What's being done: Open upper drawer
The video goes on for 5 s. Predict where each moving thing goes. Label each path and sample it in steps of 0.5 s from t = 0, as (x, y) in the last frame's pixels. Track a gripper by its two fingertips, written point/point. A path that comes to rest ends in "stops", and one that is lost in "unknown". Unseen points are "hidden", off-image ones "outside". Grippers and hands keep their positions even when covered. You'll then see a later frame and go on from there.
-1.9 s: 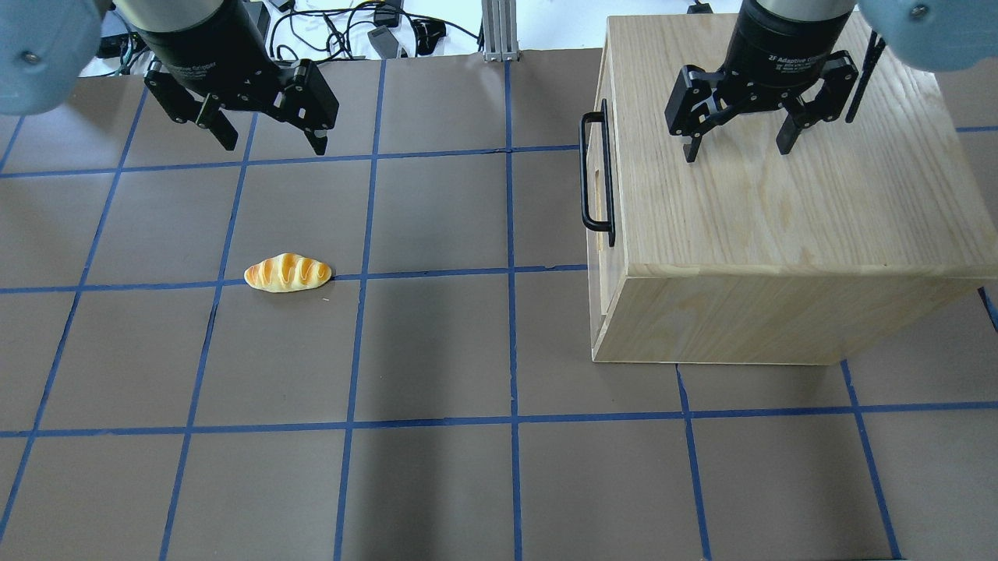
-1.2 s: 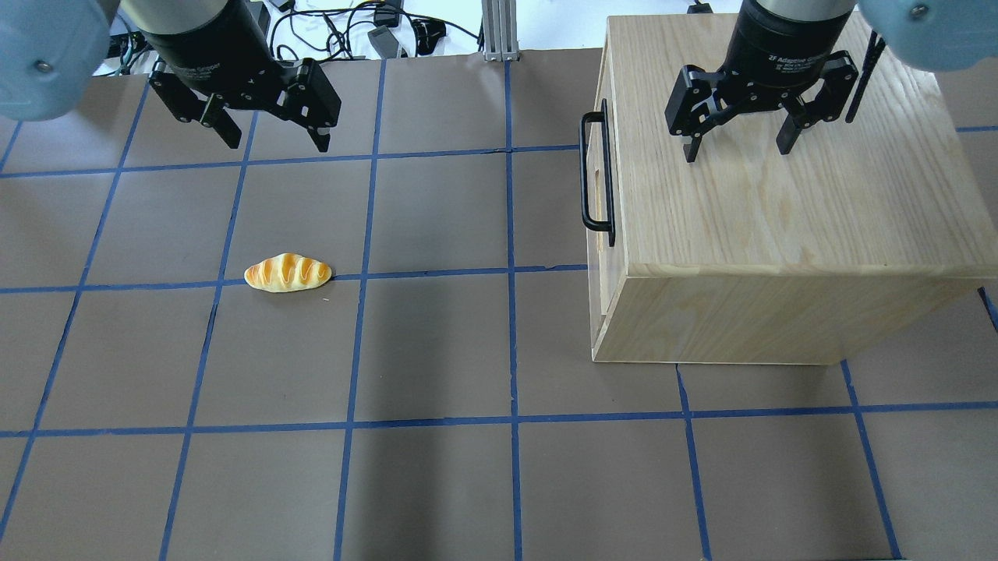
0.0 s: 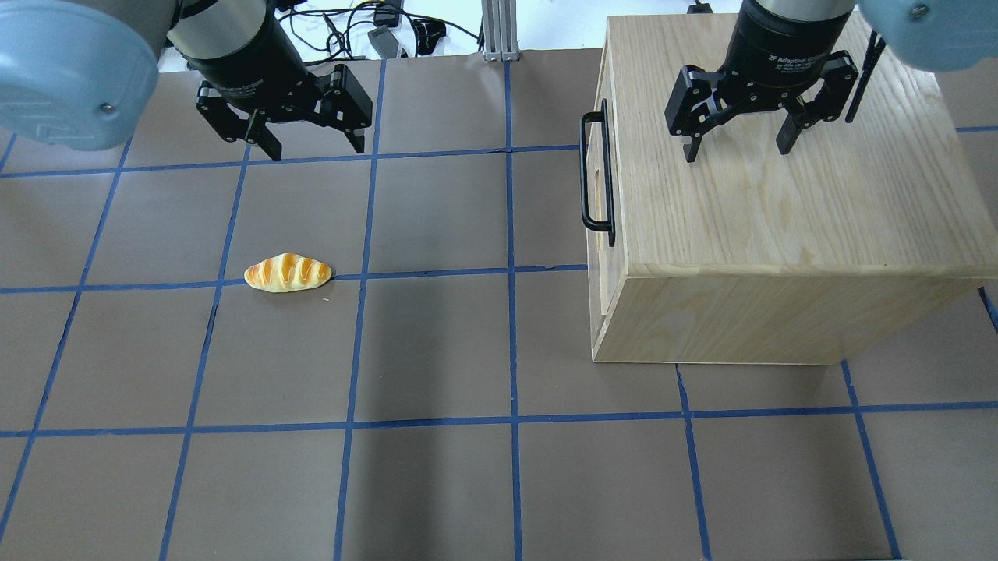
wooden upper drawer with black handle: (742, 175) (742, 175) (742, 175) (742, 175) (742, 175) (742, 175) (742, 175) (742, 175) (731, 175) (712, 175) (698, 175)
robot's left gripper: (294, 154)/(368, 144) (407, 155)/(473, 131) (493, 170)/(558, 151) (514, 180)/(579, 165) (525, 185)/(589, 169) (526, 188)/(589, 172) (526, 189)/(589, 174) (525, 185)/(587, 170) (515, 179)/(576, 165) (495, 169)/(555, 154) (470, 175)/(529, 159)

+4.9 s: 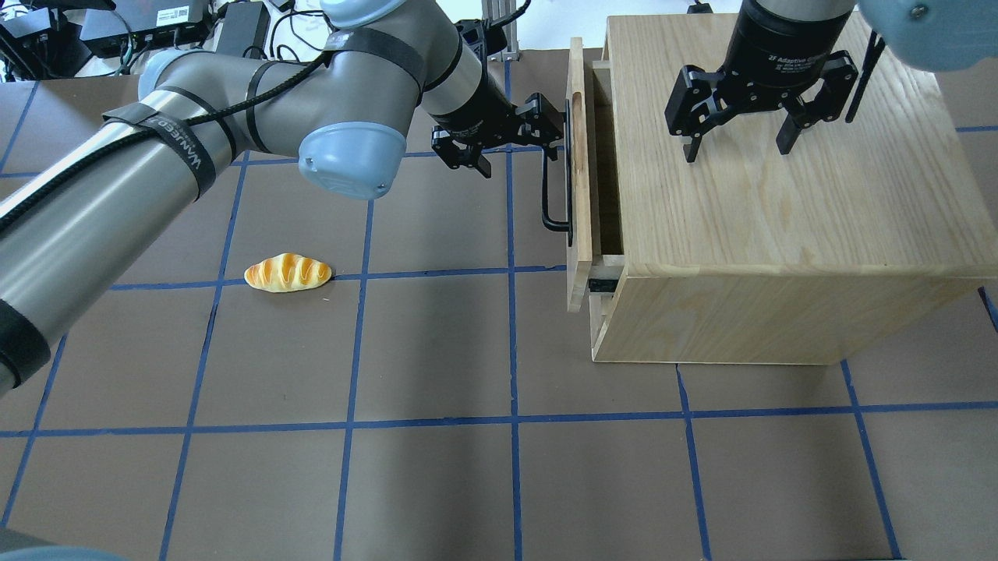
wooden upper drawer with black handle: (705, 175) (665, 175) (627, 176) (605, 176) (593, 176) stops
robot's left gripper: (478, 175)/(536, 160) (444, 165)/(501, 146) (417, 164)/(474, 147) (397, 165)/(454, 148) (380, 165)/(436, 147) (369, 162)/(428, 143) (305, 156)/(375, 141) (230, 155)/(311, 155) (217, 152)/(299, 154) (211, 150)/(293, 151) (203, 147)/(285, 147)

